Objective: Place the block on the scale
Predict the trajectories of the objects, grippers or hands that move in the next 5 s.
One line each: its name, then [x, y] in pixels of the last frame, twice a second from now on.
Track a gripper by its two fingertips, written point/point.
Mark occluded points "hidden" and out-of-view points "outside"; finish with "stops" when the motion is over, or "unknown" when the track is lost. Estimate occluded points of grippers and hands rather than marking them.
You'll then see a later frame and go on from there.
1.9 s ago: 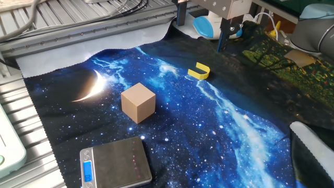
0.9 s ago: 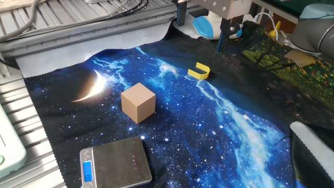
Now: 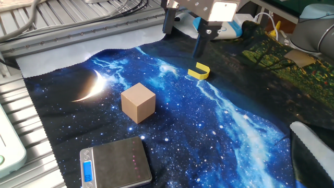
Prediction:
black two-finger gripper: [166, 33]/[197, 57] [167, 36]/[189, 54] [171, 41]/[181, 49] [174, 43]/[177, 45] [174, 43]/[178, 45] [175, 43]/[178, 45] [177, 44]/[180, 46] [178, 45]/[181, 47] stops

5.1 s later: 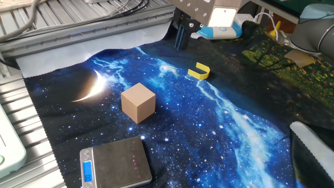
black two-finger gripper: [178, 48]/[181, 50] [176, 47]/[180, 49] [177, 48]/[180, 50] [182, 51]/[185, 53] [192, 56]/[195, 58] [198, 62]/[201, 65] [202, 67]/[205, 69] [203, 63]/[206, 65] [206, 55]/[209, 57] [213, 44]/[217, 46] [204, 44]/[207, 46]

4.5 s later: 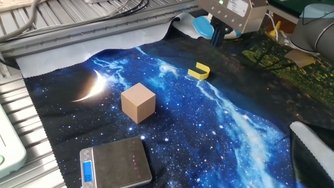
black two-finger gripper: [213, 44]/[217, 46] [204, 44]/[207, 46] [194, 44]/[197, 46] [189, 44]/[192, 46] [191, 46]/[194, 48] [190, 46]/[194, 48] [188, 45]/[191, 47] [189, 45]/[193, 47] [193, 46]/[196, 48] [190, 46]/[194, 48] [189, 45]/[192, 47]

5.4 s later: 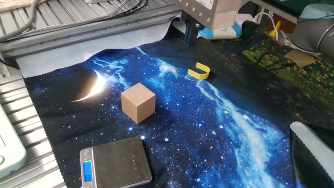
black two-finger gripper: [187, 43]/[190, 45] [190, 46]/[193, 48] [192, 48]/[195, 50] [190, 55]/[194, 58] [179, 64]/[185, 69] [156, 70]/[167, 79] [137, 75]/[153, 89] [129, 81]/[149, 97] [122, 83]/[148, 105] [123, 86]/[148, 107] [123, 88]/[148, 109]

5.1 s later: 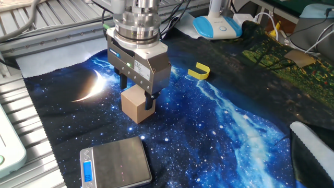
wooden cube block: [138, 102] [138, 102] [138, 102] [138, 102] [138, 100] [141, 93] [147, 82] [150, 85] [150, 98] [140, 116] [134, 119]
black two-finger gripper: [123, 89]/[148, 109] [125, 92]/[147, 111] [127, 93]/[145, 111] [128, 95]/[143, 112] [129, 92]/[143, 109] [132, 85]/[145, 102] [138, 72]/[151, 91] [140, 75]/[154, 95] [140, 86]/[154, 109] [130, 105]/[144, 130] [126, 108]/[137, 133]

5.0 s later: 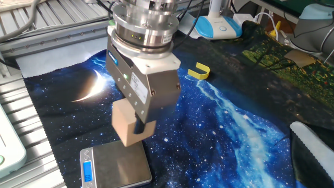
wooden cube block: [134, 119] [120, 119] [107, 126] [109, 128] [120, 125] [133, 120] [142, 119] [145, 123] [139, 131] [133, 140] [131, 140]
black two-finger gripper: [126, 108]/[137, 133] [111, 107]/[123, 133] [98, 114]/[111, 140] [101, 116]/[113, 142] [111, 114]/[124, 139] [125, 110]/[136, 133] [135, 109]/[146, 132] [138, 113]/[148, 136] [133, 121]/[142, 145] [127, 131]/[136, 155] [125, 130]/[134, 154]

